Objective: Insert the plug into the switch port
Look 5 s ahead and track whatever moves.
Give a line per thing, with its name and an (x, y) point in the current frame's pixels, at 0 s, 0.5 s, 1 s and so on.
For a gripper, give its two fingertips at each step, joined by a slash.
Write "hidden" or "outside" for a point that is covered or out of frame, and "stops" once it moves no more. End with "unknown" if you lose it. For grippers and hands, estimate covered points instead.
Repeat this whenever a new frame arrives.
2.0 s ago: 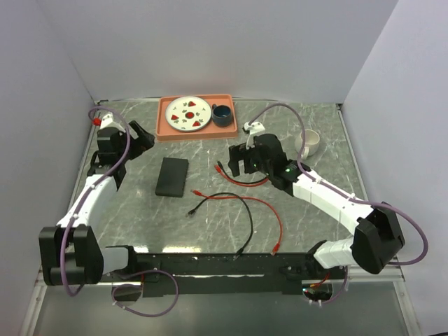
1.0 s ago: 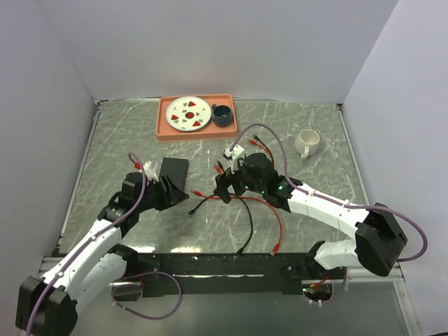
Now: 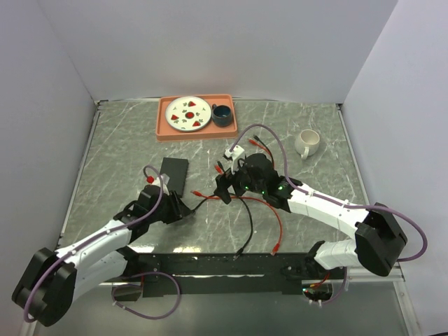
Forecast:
long black cable: (234, 211) (234, 211) (235, 208) (251, 217) (253, 221) (250, 215) stops
long red cable: (255, 211) (255, 211) (255, 211) (265, 213) stops
robot's left gripper: (185, 213)/(191, 211) (187, 215)/(192, 214) (192, 213)/(192, 212) (208, 202)/(208, 202) (204, 200)/(204, 200) (199, 173)/(199, 173) (207, 182)/(208, 182) (209, 185)/(210, 185) (213, 191)/(213, 191) (213, 189)/(213, 189) (169, 166)/(189, 163)
robot's right gripper: (214, 192)/(230, 178) (215, 193)/(230, 178) (214, 196)/(228, 179) (211, 210)/(217, 194) (213, 208)/(218, 197) (211, 195)/(219, 180) (218, 195)/(223, 184) (216, 197)/(220, 188) (213, 193)/(217, 184) (215, 190)/(215, 190) (209, 188)/(209, 188)

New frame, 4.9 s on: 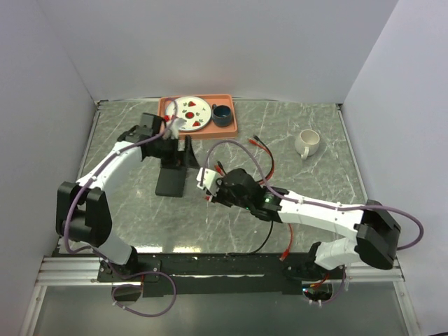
black network switch: (172, 177) (172, 177) (172, 177) (172, 177) (172, 177) (172, 177) (172, 177) (172, 177) (175, 177) (179, 178) (185, 180)
long black cable: (251, 215) (240, 204) (235, 207) (230, 207) (228, 207) (228, 207) (228, 207) (227, 207) (228, 207) (231, 209) (235, 211)
robot's left gripper: (182, 168)/(199, 167) (149, 181)/(170, 175) (149, 188)/(167, 180) (154, 184)/(171, 177) (156, 183)/(172, 176) (157, 182)/(172, 175) (158, 181)/(173, 175) (158, 181)/(173, 175) (165, 171)/(165, 171) (165, 175)/(173, 171) (170, 181)/(174, 179)
robot's right gripper: (213, 190)/(213, 190) (200, 178)/(200, 178) (198, 190)/(198, 189) (191, 193)/(191, 192) (186, 192)/(187, 191) (190, 193)/(190, 192) (189, 192)/(189, 191) (189, 192)/(189, 191) (189, 193)/(189, 192) (191, 194)/(191, 193) (198, 195)/(198, 194)

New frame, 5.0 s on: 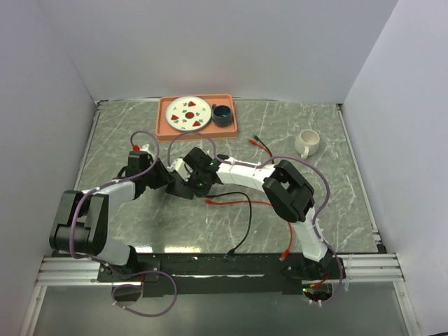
robot's left gripper: (170, 181)/(174, 179) (176, 181)/(179, 180) (176, 184)/(178, 182) (175, 185)/(176, 184) (171, 193)/(181, 187) (169, 195)/(184, 186) (171, 197)/(186, 188) (163, 189)/(180, 181) (179, 199)/(193, 193) stops
robot's right gripper: (198, 195)/(199, 194) (202, 195)/(203, 194) (203, 195)/(204, 195) (202, 196)/(202, 195) (201, 194)/(201, 193) (197, 192)/(201, 183) (192, 187)/(197, 176) (205, 182)/(212, 171) (207, 203)/(212, 192) (206, 209)/(212, 199) (211, 198)/(211, 198)

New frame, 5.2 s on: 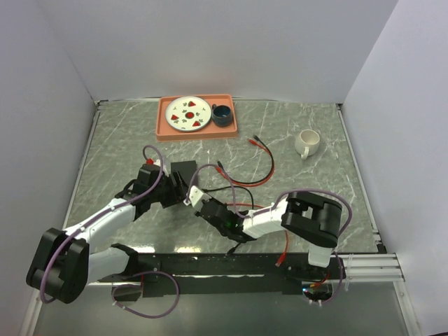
long black cable: (237, 206) (237, 206) (237, 206) (237, 206) (237, 206) (237, 206) (237, 206) (237, 206) (237, 205) (242, 189) (246, 186)
long red cable: (262, 218) (260, 218) (261, 223) (261, 223) (261, 220) (259, 209) (259, 205) (260, 202) (262, 201) (259, 183) (255, 178)
robot's left gripper: (181, 199)/(194, 193) (181, 193)/(193, 190) (191, 195)/(198, 195) (201, 204)/(205, 205) (203, 203)/(203, 203) (202, 199)/(202, 199) (203, 195)/(204, 195) (203, 194)/(204, 194) (177, 185)/(193, 179) (162, 188)/(179, 178) (165, 181)/(181, 172)
robot's right gripper: (208, 200)/(208, 200) (204, 202)/(204, 202) (207, 213)/(207, 213) (206, 213)/(206, 213) (207, 212)/(207, 211) (204, 211)/(211, 195) (203, 207)/(208, 196) (205, 201)/(205, 201) (210, 195)/(210, 195) (207, 159)/(207, 159) (207, 176)/(208, 176)

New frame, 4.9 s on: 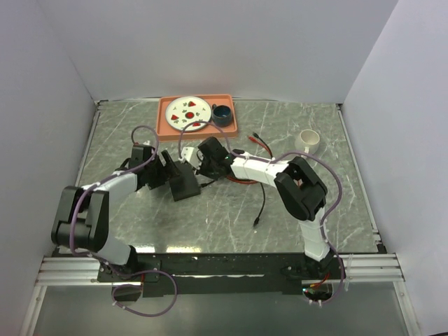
long black cable: (246, 185) (247, 190) (247, 194) (247, 194) (247, 194) (247, 195) stops
long red cable: (256, 178) (252, 179) (251, 180) (250, 180) (249, 180) (250, 180) (249, 181) (246, 181) (245, 182) (244, 184) (244, 188)
robot's left gripper: (164, 182)/(180, 173) (170, 168)/(186, 161) (172, 165)/(188, 159) (169, 170)/(184, 164) (169, 171)/(182, 165) (169, 171)/(182, 165) (169, 171)/(182, 165) (170, 171)/(183, 166) (173, 170)/(182, 167) (176, 169)/(183, 166) (180, 169)/(185, 167)
robot's right gripper: (208, 174)/(209, 174) (203, 187)/(203, 186) (204, 188)/(204, 187) (204, 188)/(204, 188) (204, 189)/(204, 188) (205, 192)/(205, 191) (204, 192)/(204, 191) (204, 191)/(204, 190) (203, 190)/(203, 190) (203, 193)/(203, 192) (201, 196)/(201, 196)

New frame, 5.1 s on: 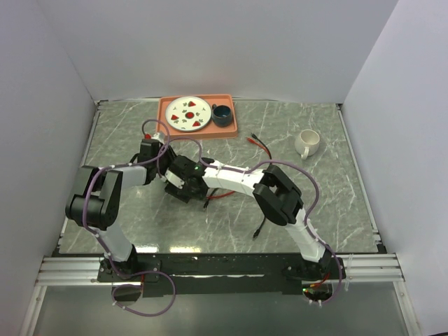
robot's left gripper: (181, 170)/(186, 167) (177, 175)/(186, 170) (172, 181)/(182, 175) (173, 183)/(181, 178) (175, 182)/(181, 178) (177, 182)/(183, 179) (178, 183)/(185, 179) (177, 183)/(188, 179) stops
robot's right gripper: (201, 197)/(201, 196) (199, 200)/(199, 199) (202, 198)/(202, 197) (206, 195)/(207, 194) (210, 189)/(210, 188) (211, 191)/(211, 190) (212, 192)/(213, 191) (212, 195)/(212, 194) (213, 194)/(213, 193) (213, 198)/(213, 197) (211, 198)/(211, 197)

